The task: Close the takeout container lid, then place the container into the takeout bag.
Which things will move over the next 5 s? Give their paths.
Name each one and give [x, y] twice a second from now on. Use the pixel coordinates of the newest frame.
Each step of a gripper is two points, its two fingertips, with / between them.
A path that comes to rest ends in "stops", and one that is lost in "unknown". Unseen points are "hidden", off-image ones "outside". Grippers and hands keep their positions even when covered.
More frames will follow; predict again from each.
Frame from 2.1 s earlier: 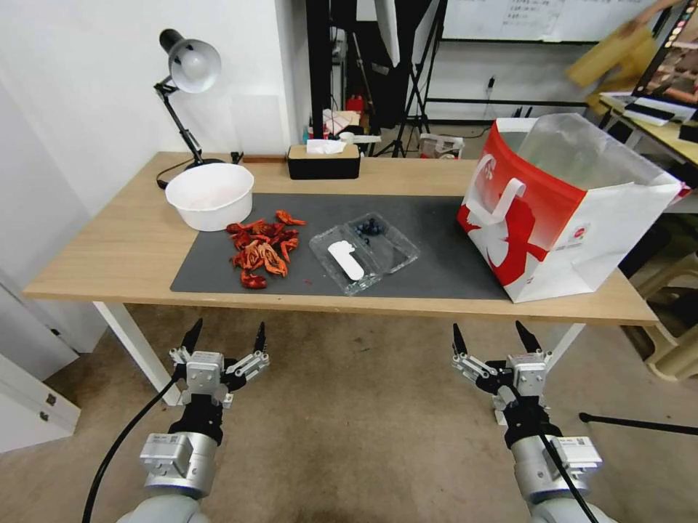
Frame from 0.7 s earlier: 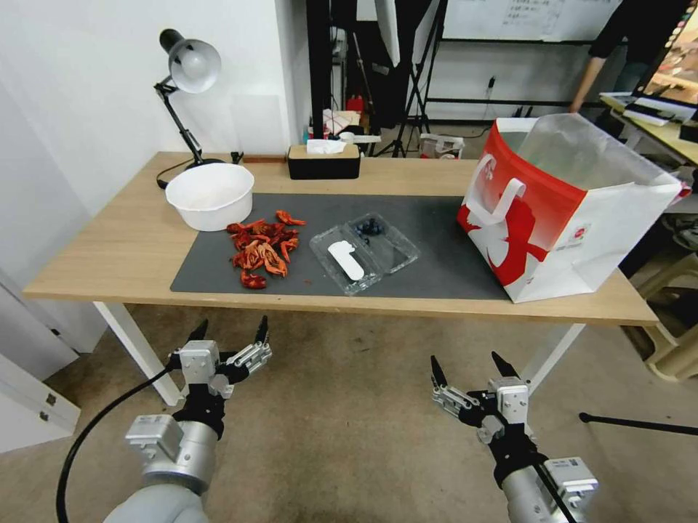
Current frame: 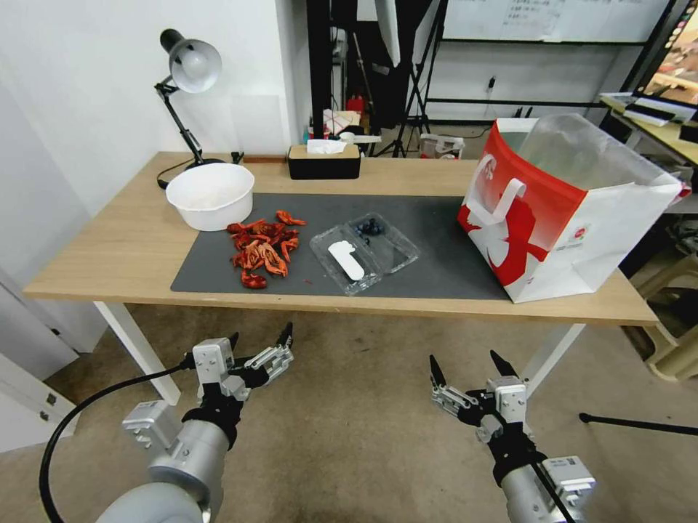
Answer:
robot's left gripper: [240, 335]/[291, 324] [252, 339]/[302, 332] [245, 333]/[293, 324] [249, 337]/[296, 329] [247, 343]/[293, 335] stops
robot's right gripper: [490, 352]/[432, 357] [495, 335]/[440, 339] [480, 271]/[433, 279] [458, 234]/[416, 244] [441, 228]/[401, 240] [433, 235]/[396, 249] [434, 235]/[398, 249] [439, 237]/[402, 251] [445, 240]/[407, 254] [441, 246]/[403, 261] [437, 249]/[398, 263]

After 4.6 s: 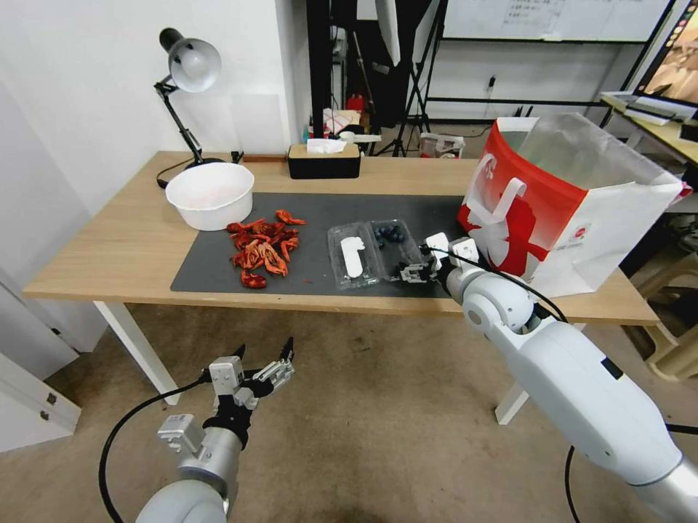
robot's left gripper: [247, 347]/[292, 339] [247, 347]/[292, 339] [248, 347]/[293, 340] [248, 345]/[293, 338] [249, 342]/[294, 335] [251, 339]/[296, 331] [297, 291]/[324, 266] [361, 277]/[386, 245] [360, 284]/[385, 252] [356, 287]/[381, 255] [355, 284]/[379, 252]
robot's right gripper: [441, 247]/[402, 261] [435, 250]/[397, 264] [435, 249]/[396, 263] [464, 225]/[419, 233] [506, 281]/[451, 285] [510, 328]/[452, 329] [502, 329]/[443, 332] stops

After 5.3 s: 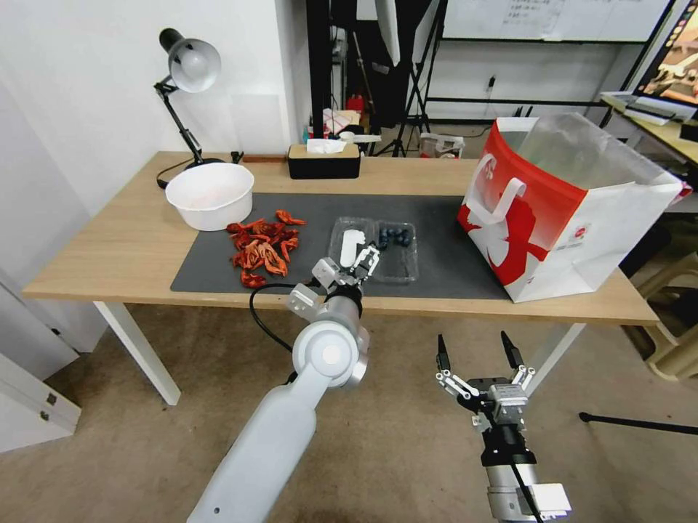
clear plastic takeout container: [373, 250] [385, 243] [394, 241] [405, 238] [409, 236] [410, 239] [410, 241] stops
robot's left gripper: [355, 281]/[378, 248] [365, 252]/[395, 226] [376, 242]/[410, 221] [396, 229]/[434, 216] [422, 229]/[463, 223] [418, 243]/[444, 232] [415, 249]/[422, 247] [424, 248]/[424, 248] [428, 250]/[428, 250] [423, 248]/[423, 248] [421, 247]/[421, 247]
robot's right gripper: [503, 332]/[443, 336] [501, 334]/[440, 337] [503, 333]/[441, 337] [502, 334]/[441, 337] [506, 333]/[444, 336] [506, 330]/[445, 333] [524, 293]/[470, 291] [489, 268]/[465, 245] [483, 260]/[456, 236] [485, 244]/[456, 222] [477, 244]/[446, 227]

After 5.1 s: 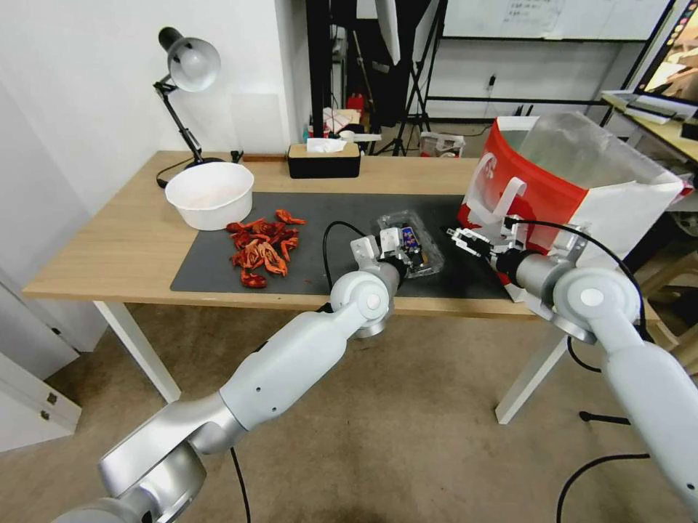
robot's left gripper: [421, 247]/[421, 247] [421, 247]/[421, 247] [419, 247]/[419, 247] [417, 246]/[417, 246] [418, 247]/[418, 247] [419, 247]/[419, 247] [414, 244]/[414, 244] [405, 245]/[405, 245] [382, 241]/[382, 241] [351, 249]/[351, 249] [310, 271]/[323, 270]
robot's right gripper: [473, 244]/[442, 227] [457, 236]/[427, 221] [443, 237]/[413, 223] [430, 240]/[401, 227] [427, 241]/[399, 228] [423, 242]/[396, 228] [415, 241]/[399, 234] [409, 238]/[409, 238] [411, 238]/[411, 238] [408, 238]/[408, 238] [402, 236]/[402, 236]

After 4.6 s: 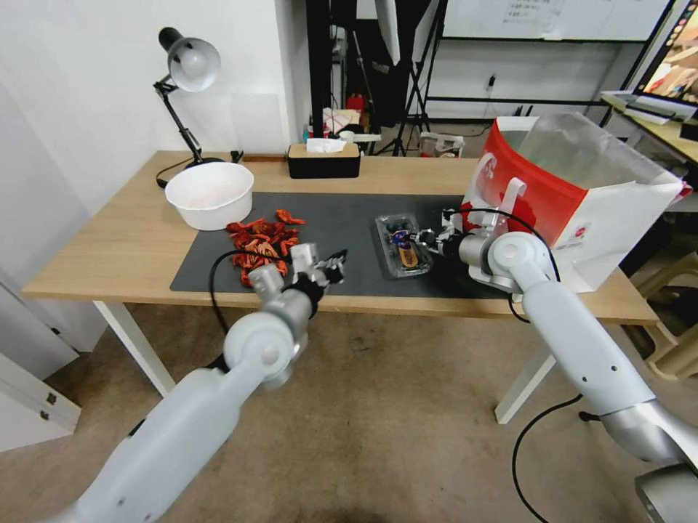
clear plastic takeout container: [402, 245] [400, 245] [398, 244] [401, 231] [409, 210] [442, 172] [515, 108] hidden hidden hidden hidden
robot's left gripper: [345, 252]/[346, 252] [304, 277]/[320, 276] [268, 303]/[312, 305] [266, 311]/[312, 315] [263, 316]/[309, 319] [264, 320]/[309, 322] [264, 323]/[310, 324] [267, 326]/[312, 326] [266, 325]/[311, 325] stops
robot's right gripper: [407, 238]/[407, 238] [402, 236]/[402, 236] [401, 233]/[401, 233] [406, 233]/[406, 233] [405, 217]/[405, 217] [428, 158]/[428, 158] [532, 78]/[532, 78] [589, 76]/[589, 76] [594, 101]/[574, 97] [594, 102]/[547, 93] [564, 123]/[510, 128]

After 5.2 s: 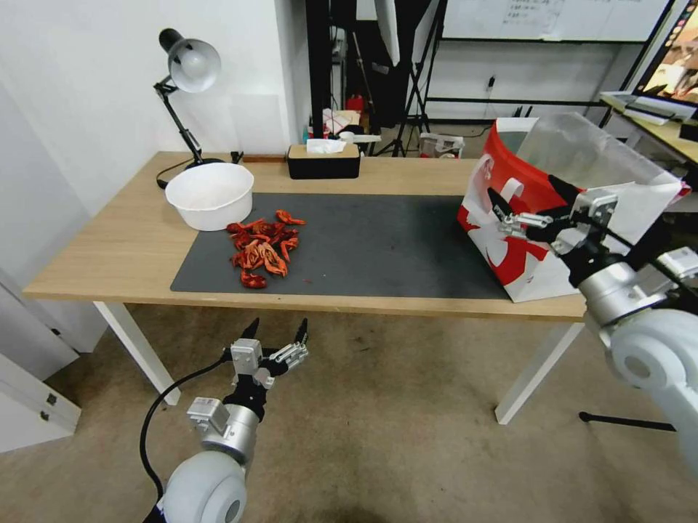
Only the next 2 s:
robot's right gripper: [553, 153]/[500, 162] [546, 204]/[490, 216] [544, 306]/[488, 303] [540, 319]/[484, 315] [540, 319]/[484, 314]

